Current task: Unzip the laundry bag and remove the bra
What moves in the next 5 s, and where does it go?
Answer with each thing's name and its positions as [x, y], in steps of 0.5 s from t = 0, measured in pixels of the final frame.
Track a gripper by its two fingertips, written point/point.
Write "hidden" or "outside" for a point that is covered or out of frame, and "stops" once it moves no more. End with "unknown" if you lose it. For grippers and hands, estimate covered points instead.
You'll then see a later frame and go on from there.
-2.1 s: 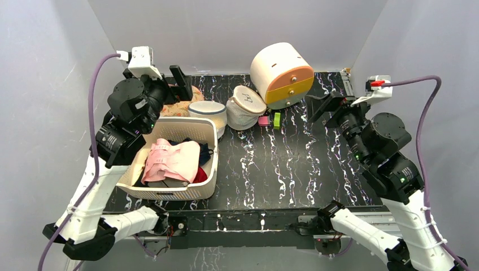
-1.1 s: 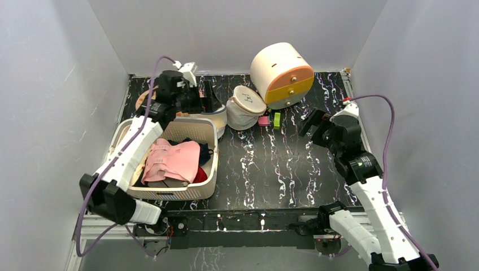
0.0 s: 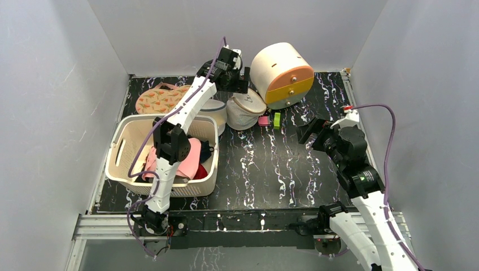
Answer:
white mesh laundry bag with beige trim: [245, 108] [246, 109] [251, 120] [260, 146] [260, 147] [262, 150] [265, 154] [263, 158] [262, 161] [261, 163] [264, 146]
robot's left gripper: [226, 89]/[244, 91] [236, 97]/[238, 97] [244, 109]/[244, 109] [257, 133]/[257, 133] [252, 140]/[252, 140] [238, 142]/[255, 145] [247, 139]/[254, 159] [254, 165]/[251, 177] [256, 159]/[255, 164] [252, 161]/[252, 161] [249, 143]/[249, 143]
robot's right gripper: [296, 127]/[316, 132] [292, 129]/[311, 132] [280, 134]/[297, 137] [270, 151]/[279, 157] [275, 147]/[277, 149] [276, 141]/[276, 141] [277, 146]/[277, 146] [276, 148]/[276, 148] [274, 148]/[275, 148] [271, 129]/[283, 129] [287, 120]/[305, 116]

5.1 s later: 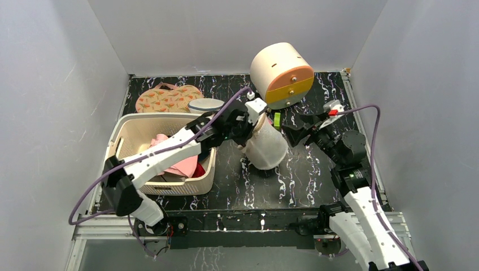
white mesh laundry bag with beige trim: [264, 143] [261, 151] [260, 151] [260, 152] [261, 152] [261, 153] [261, 153] [260, 154] [252, 156] [248, 160] [251, 164]
robot's left gripper: [252, 136]/[252, 136] [255, 146]/[255, 146] [255, 146]/[255, 146] [256, 147]/[256, 147] [256, 148]/[256, 148] [256, 148]/[256, 148] [257, 149]/[257, 149] [256, 148]/[256, 148] [243, 145]/[243, 145] [241, 153]/[246, 164] [253, 148]/[263, 156]
robot's right gripper: [283, 124]/[297, 115] [256, 150]/[259, 142] [253, 152]/[256, 143] [256, 149]/[260, 141] [258, 144]/[260, 140] [259, 143]/[260, 141] [258, 142]/[259, 140] [264, 138]/[264, 138] [269, 130]/[269, 130] [264, 140]/[264, 140] [262, 142]/[262, 142]

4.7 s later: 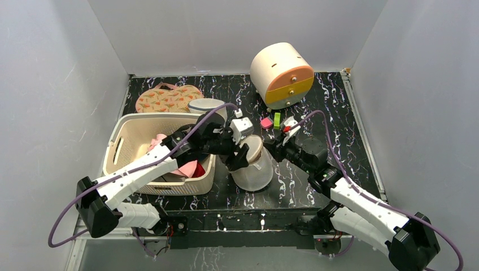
white mesh laundry bag with beige trim: [251, 162] [251, 165] [249, 165] [251, 162] [251, 161] [251, 162] [255, 160] [259, 159] [252, 162] [252, 160] [257, 155]
robot's left gripper: [242, 152]/[249, 164] [253, 149]/[264, 157] [257, 146]/[257, 147] [255, 141]/[255, 141] [251, 141]/[255, 145] [258, 141]/[262, 146] [260, 136]/[260, 136] [252, 138]/[258, 144] [258, 134]/[269, 148] [255, 146]/[259, 151] [257, 143]/[257, 143]
robot's right gripper: [263, 142]/[263, 142] [263, 142]/[263, 142] [264, 142]/[264, 142] [270, 135]/[270, 135] [271, 137]/[271, 137] [265, 142]/[265, 142] [275, 132]/[275, 132] [274, 139]/[274, 139] [267, 144]/[267, 144] [266, 140]/[266, 140] [276, 132]/[276, 132]

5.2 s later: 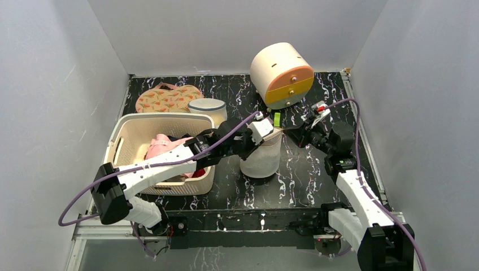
robot's left gripper: [256, 143]/[258, 146] [255, 137]/[266, 148] [254, 137]/[262, 144] [253, 133]/[260, 140] [257, 141]/[259, 143] [256, 138]/[256, 138] [253, 134]/[255, 136] [255, 140]/[257, 144] [253, 139]/[253, 139] [258, 136]/[258, 136] [257, 133]/[257, 133]
robot's right gripper: [284, 129]/[284, 129] [268, 135]/[268, 135] [265, 138]/[265, 138] [265, 140]/[265, 140] [265, 139]/[265, 139] [273, 133]/[273, 133] [278, 130]/[278, 130] [270, 137]/[270, 137] [271, 137]/[271, 137] [273, 138]/[282, 135] [275, 146]/[288, 147]

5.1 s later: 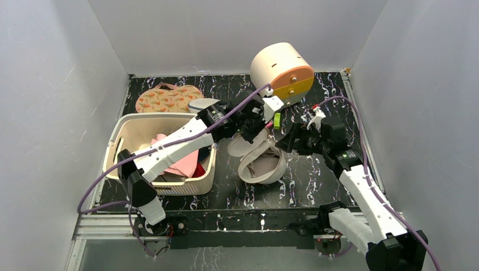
robot's left gripper: [258, 134]/[258, 134] [257, 128]/[257, 128] [249, 121]/[249, 121] [245, 120]/[246, 121] [238, 111]/[248, 118] [265, 143]/[273, 151] [269, 150]/[277, 158] [268, 156]/[277, 165] [272, 161]/[273, 161] [273, 149]/[273, 149] [265, 155]/[269, 159]
robot's right gripper: [277, 144]/[289, 145] [271, 155]/[285, 156] [284, 161]/[290, 163] [288, 164]/[289, 164] [286, 163]/[288, 164] [285, 163]/[287, 164] [285, 163]/[286, 163] [285, 163]/[286, 163] [285, 163]/[286, 163] [284, 164]/[286, 164] [283, 167]/[288, 169]

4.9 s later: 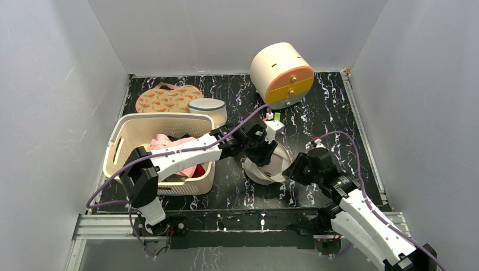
taupe bra: [269, 164] [269, 165] hidden hidden hidden hidden [276, 160] [284, 145] [296, 125] [271, 94] [179, 90]
robot's left gripper: [265, 157]/[270, 163] [271, 164]/[278, 172] [269, 162]/[280, 174] [270, 162]/[280, 174] [270, 162]/[270, 162] [271, 153]/[271, 153] [271, 152]/[271, 152] [276, 142]/[276, 142] [278, 96]/[278, 97] [231, 65]/[232, 65] [152, 93]/[152, 93]

